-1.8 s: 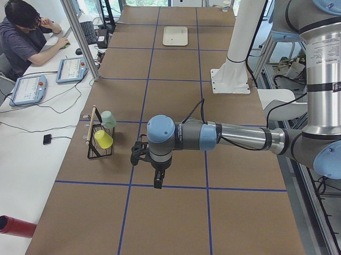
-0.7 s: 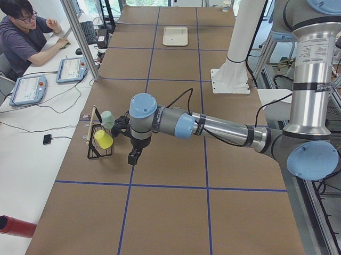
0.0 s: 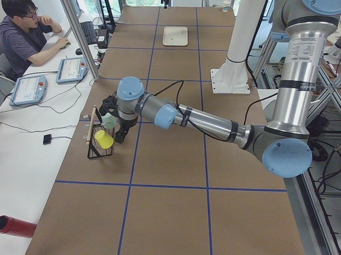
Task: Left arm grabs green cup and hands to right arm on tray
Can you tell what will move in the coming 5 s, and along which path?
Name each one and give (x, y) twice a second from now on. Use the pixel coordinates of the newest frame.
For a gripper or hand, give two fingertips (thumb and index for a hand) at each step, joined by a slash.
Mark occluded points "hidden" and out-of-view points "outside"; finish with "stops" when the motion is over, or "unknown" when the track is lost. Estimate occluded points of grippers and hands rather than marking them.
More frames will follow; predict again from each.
pale green cup: (108, 120) (108, 120) (108, 120) (108, 120) (108, 120) (108, 119) (107, 118) (106, 114) (106, 106) (106, 98) (118, 84)
robot's left gripper: (121, 138)/(130, 123) (112, 119)/(120, 105) (106, 117)/(112, 106) (104, 119)/(110, 109) (105, 120)/(110, 110) (105, 121)/(111, 112) (105, 120)/(110, 113) (102, 116)/(107, 109) (98, 108)/(102, 99) (103, 101)/(106, 91) (114, 93)/(115, 83)
robot's right gripper: (165, 11)/(162, 7) (161, 17)/(158, 13) (161, 19)/(158, 14) (161, 19)/(158, 15) (162, 19)/(158, 15) (162, 19)/(158, 15) (161, 19)/(158, 15) (161, 19)/(158, 15) (162, 19)/(158, 15) (161, 22)/(158, 18) (158, 26)/(156, 23)

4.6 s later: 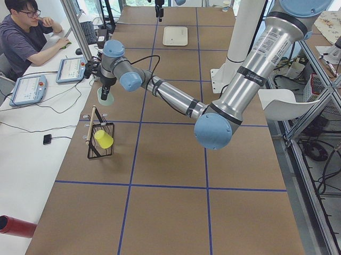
pale green cup: (106, 96) (121, 81) (137, 66) (147, 58) hidden hidden hidden hidden hidden hidden hidden
hand on the left: (40, 22)/(37, 19) (40, 22)/(38, 19) (40, 22)/(38, 19) (40, 21)/(38, 18) (40, 21)/(37, 18) (40, 20)/(37, 17) (39, 16)/(36, 12) (37, 14)/(35, 9) stops
robot's left gripper: (104, 100)/(107, 90) (117, 91)/(117, 81) (139, 74)/(138, 64) (156, 57)/(155, 47) (170, 47)/(169, 37) (175, 39)/(172, 28) (178, 31)/(175, 21) (180, 31)/(176, 20) (182, 30)/(178, 19) stops
robot's right gripper: (160, 23)/(158, 19) (158, 27)/(156, 24) (159, 27)/(158, 28) (160, 23)/(161, 28) (166, 15)/(165, 24) (177, 11)/(175, 23) (185, 9)/(182, 23) (186, 8)/(183, 22) (182, 7)/(180, 22) stops

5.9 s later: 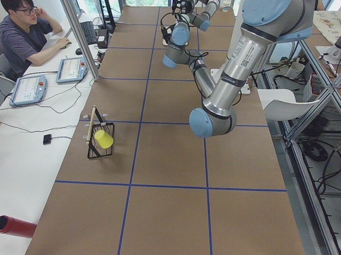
pale green cup: hidden hidden hidden hidden hidden hidden (172, 24) (166, 25) (162, 23) (164, 23) (167, 23)
robot's left gripper: (183, 29)/(180, 18) (184, 29)/(180, 18) (184, 29)/(180, 18) (184, 30)/(180, 18) (184, 32)/(179, 17) (184, 32)/(179, 17) (183, 36)/(178, 20) (178, 51)/(175, 36) (171, 64)/(170, 49) (167, 76)/(168, 63) (160, 101)/(164, 88)
robot's right gripper: (182, 9)/(181, 22) (183, 12)/(182, 22) (183, 16)/(183, 21) (184, 19)/(184, 20) (184, 19)/(184, 20) (181, 19)/(181, 20) (173, 24)/(173, 24) (164, 24)/(164, 24) (162, 24)/(162, 24) (163, 24)/(163, 24) (166, 24)/(166, 24)

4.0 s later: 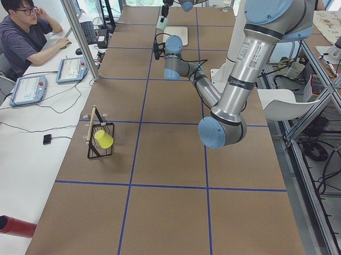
pale green cup: (162, 23) (165, 23) (167, 23) (170, 23) (174, 26) (174, 28) (174, 31) (174, 32) stops
robot's left gripper: (170, 65)/(170, 50) (166, 78)/(168, 64) (160, 104)/(164, 91) (156, 128)/(163, 115) (155, 146)/(164, 132) (153, 165)/(162, 150) (154, 178)/(161, 160) (154, 178)/(161, 159) (154, 178)/(161, 159) (155, 183)/(162, 165) (161, 184)/(167, 166)
robot's right gripper: (162, 24)/(162, 24) (163, 24)/(163, 24) (167, 24)/(167, 24) (172, 27)/(172, 26) (175, 30)/(175, 30) (175, 32)/(175, 32) (175, 34)/(175, 34) (174, 35)/(174, 34) (173, 35)/(172, 30) (169, 23)/(167, 17) (169, 12)/(167, 7)

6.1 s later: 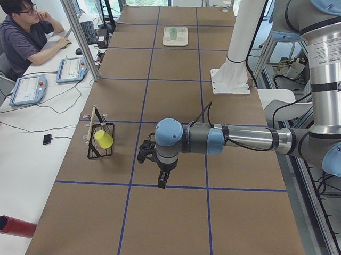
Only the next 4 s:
robot's right gripper: (182, 1)/outside (177, 3)/outside (177, 5)/outside stops

